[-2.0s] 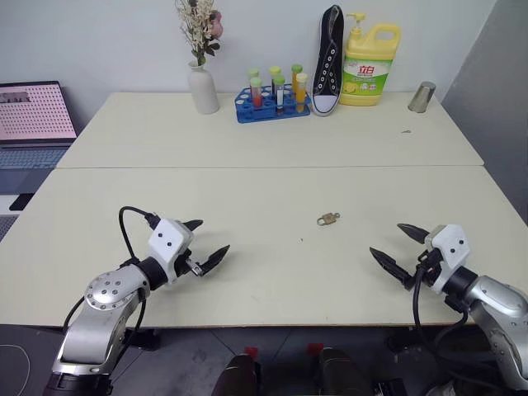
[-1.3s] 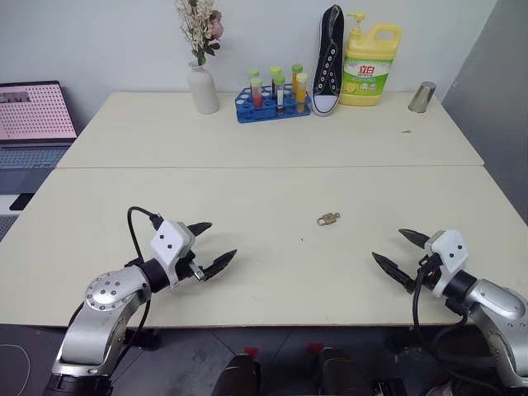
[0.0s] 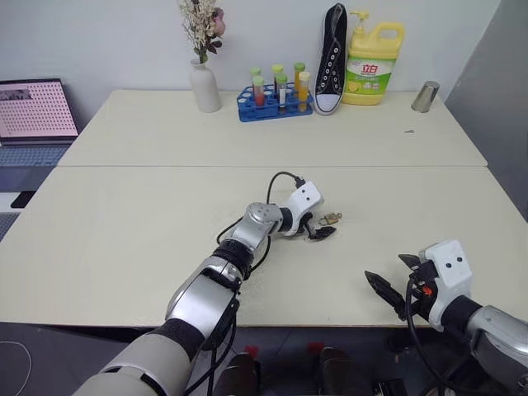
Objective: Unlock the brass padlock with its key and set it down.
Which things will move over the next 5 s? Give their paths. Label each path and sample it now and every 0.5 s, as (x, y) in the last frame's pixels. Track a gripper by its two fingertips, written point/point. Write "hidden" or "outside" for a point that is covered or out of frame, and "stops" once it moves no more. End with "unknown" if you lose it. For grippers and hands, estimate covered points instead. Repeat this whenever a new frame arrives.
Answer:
brass padlock: (329, 219) (330, 219) (320, 224) (272, 242) (272, 250) (271, 249) (273, 251) stops
small metal key: (339, 215) (340, 216) (331, 222) (287, 241) (288, 250) (287, 250) (289, 252) stops
left gripper: (321, 207)/(337, 229) (328, 212)/(336, 224) (320, 219)/(325, 229) (276, 234)/(277, 248) (276, 241)/(275, 255) (275, 240)/(274, 255) (278, 242)/(276, 257) stops
right gripper: (398, 255)/(365, 271) (393, 257)/(359, 272) (379, 253)/(348, 273) (334, 239)/(313, 271) (296, 234)/(284, 264) (290, 241)/(281, 261) (287, 250)/(284, 255) (288, 248)/(284, 259) (290, 246)/(286, 256) (290, 249)/(288, 254) (292, 243)/(288, 254)

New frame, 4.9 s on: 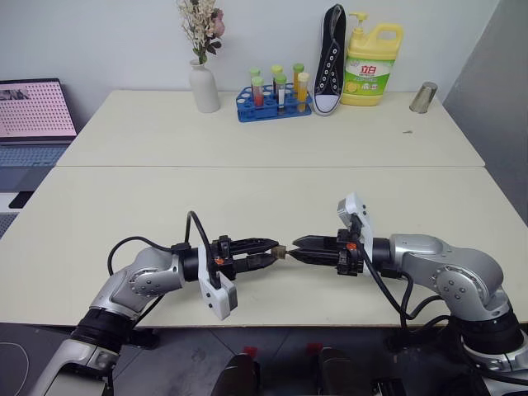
left gripper: (279, 243)/(278, 258) (279, 242)/(278, 257) (280, 241)/(279, 257) (282, 246)/(280, 261) (280, 242)/(279, 257) (280, 246)/(278, 261) (280, 245)/(279, 260) (281, 243)/(279, 259) (280, 244)/(279, 262) (275, 240)/(276, 266) (273, 237)/(273, 243)
right gripper: (292, 243)/(288, 253) (293, 245)/(289, 257) (290, 249)/(289, 253) (292, 255)/(290, 258) (290, 251)/(289, 253) (299, 244)/(290, 262) (283, 242)/(271, 268) (281, 245)/(274, 264) (279, 249)/(276, 257) (281, 250)/(277, 258) (285, 250)/(281, 258)

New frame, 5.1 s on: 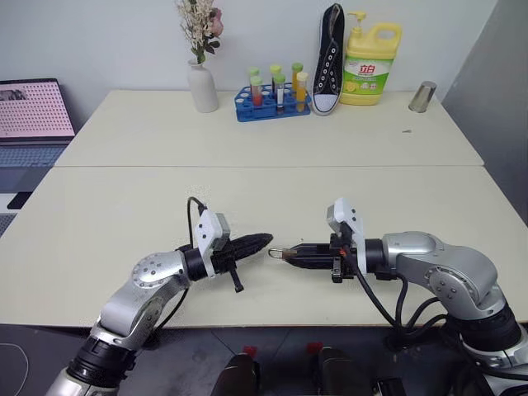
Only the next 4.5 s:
brass padlock: (282, 253) (280, 255) (280, 256) (276, 262) (278, 259) (280, 256) (280, 256) (281, 250) (281, 238) (280, 233)
small metal key: (300, 255) (298, 256) (297, 257) (295, 262) (296, 260) (297, 260) (297, 261) (296, 254) (293, 244) (290, 240)
left gripper: (273, 236)/(272, 238) (275, 253)/(274, 257) (276, 242)/(276, 245) (276, 259)/(275, 264) (274, 272)/(274, 276) (275, 254)/(275, 258) (262, 266)/(262, 271) (244, 257)/(251, 275) (237, 238)/(252, 267) (229, 230)/(249, 262)
right gripper: (285, 250)/(282, 258) (283, 251)/(280, 259) (282, 252)/(279, 261) (281, 257)/(278, 266) (282, 255)/(279, 263) (283, 254)/(280, 263) (284, 255)/(280, 264) (293, 246)/(288, 260) (308, 232)/(301, 253) (316, 231)/(309, 260)

